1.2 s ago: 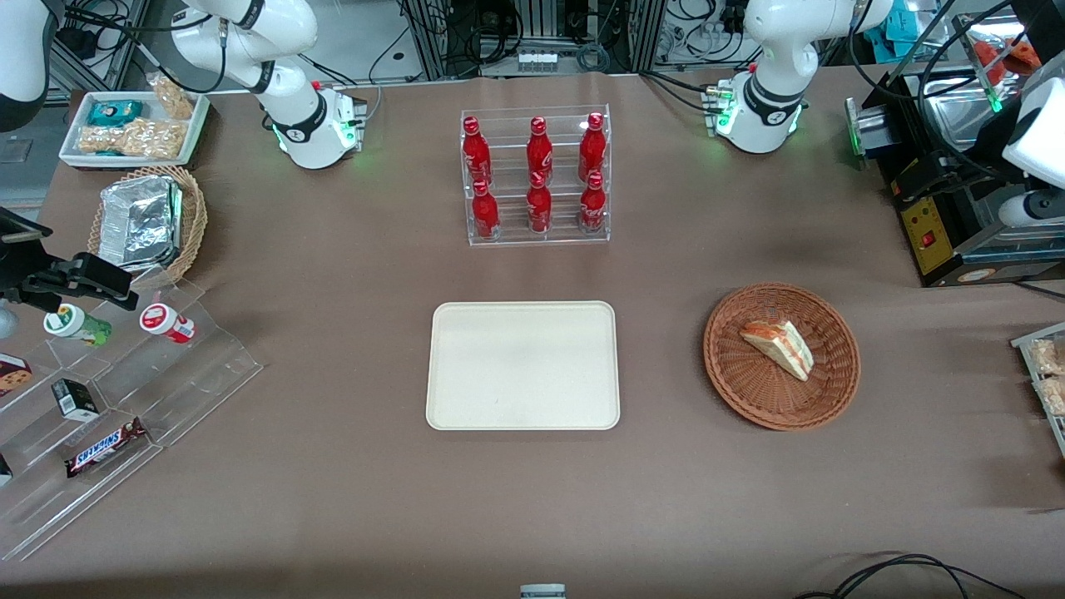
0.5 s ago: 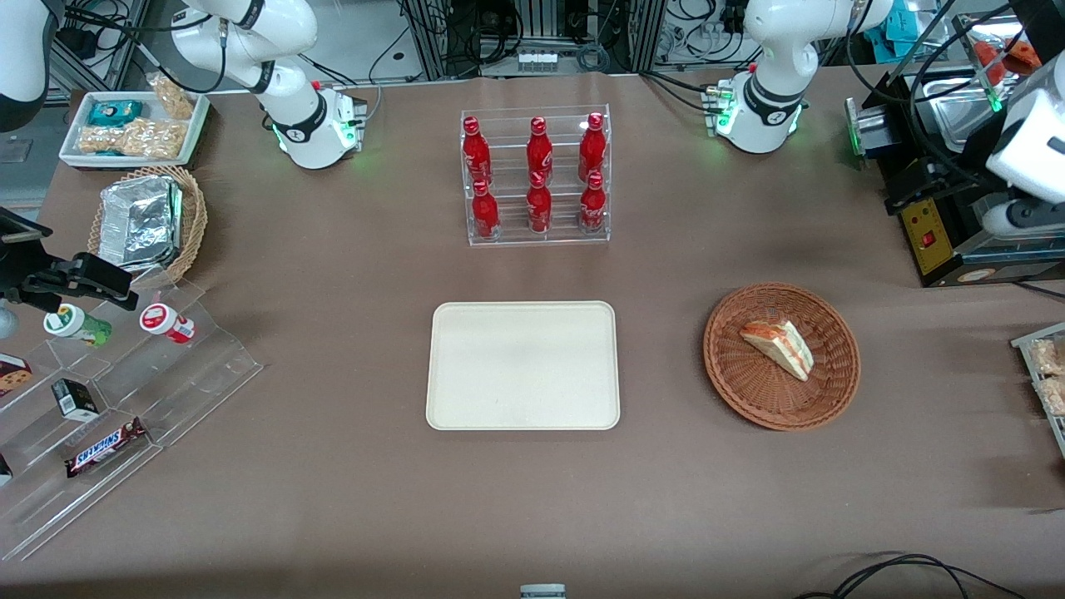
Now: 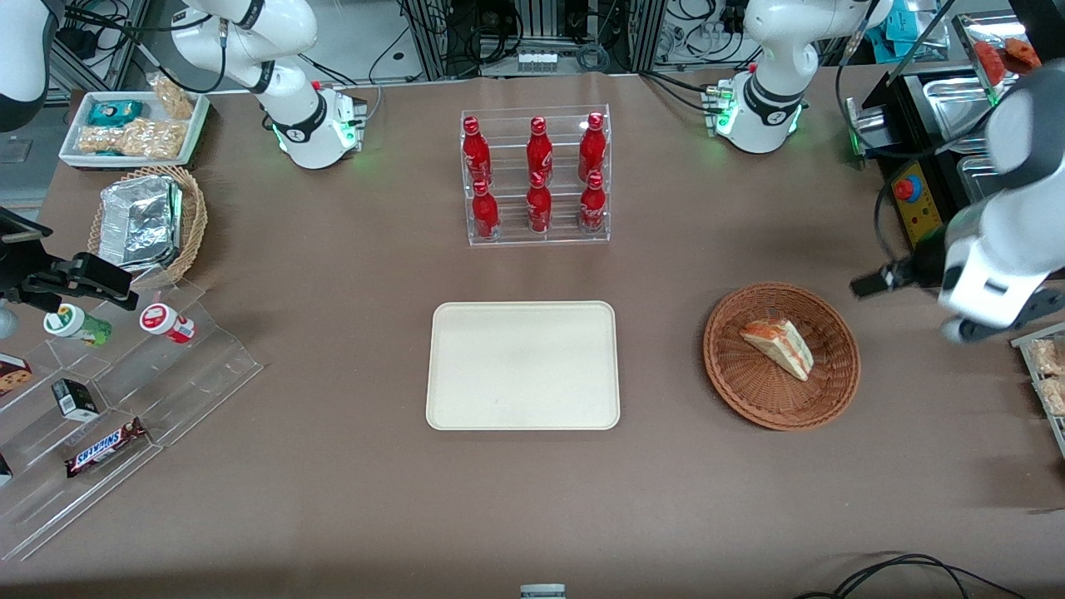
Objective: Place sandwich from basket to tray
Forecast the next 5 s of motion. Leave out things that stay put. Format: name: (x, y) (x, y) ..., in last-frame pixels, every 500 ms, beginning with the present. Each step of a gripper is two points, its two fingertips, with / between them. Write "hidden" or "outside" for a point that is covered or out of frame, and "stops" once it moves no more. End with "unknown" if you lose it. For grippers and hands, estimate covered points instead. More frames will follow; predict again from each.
triangular sandwich: (779, 348) (779, 348) (779, 348) (779, 348) (779, 348) (736, 353) (684, 359) (632, 365) (575, 364) (529, 362) (532, 359)
gripper: (857, 287)/(911, 266) (814, 351)/(844, 315) (789, 358)/(812, 320) (777, 358)/(800, 320) (768, 357)/(789, 323) (776, 345)/(781, 336) (751, 338)/(757, 333) (638, 336)/(645, 334) (555, 329)/(562, 329) (528, 338)/(536, 337) (515, 344)/(547, 337)

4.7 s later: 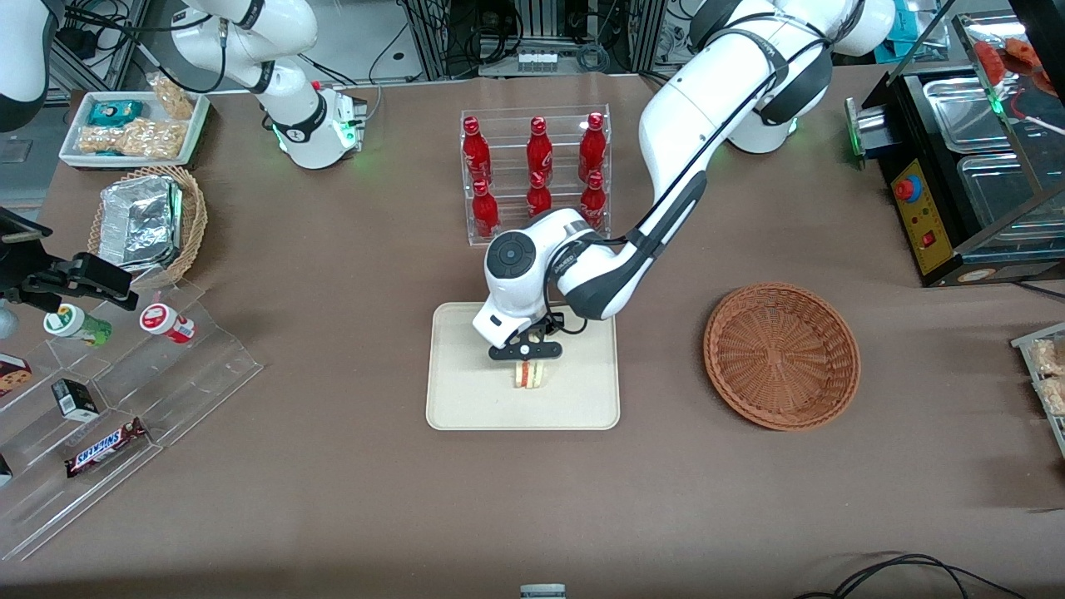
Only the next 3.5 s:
gripper: (525, 339)/(537, 338) (508, 347)/(550, 338) (539, 358)/(587, 339) (687, 310)/(745, 285) (874, 270)/(941, 247) (895, 243)/(959, 224) (911, 218)/(982, 209) (912, 214)/(984, 206)

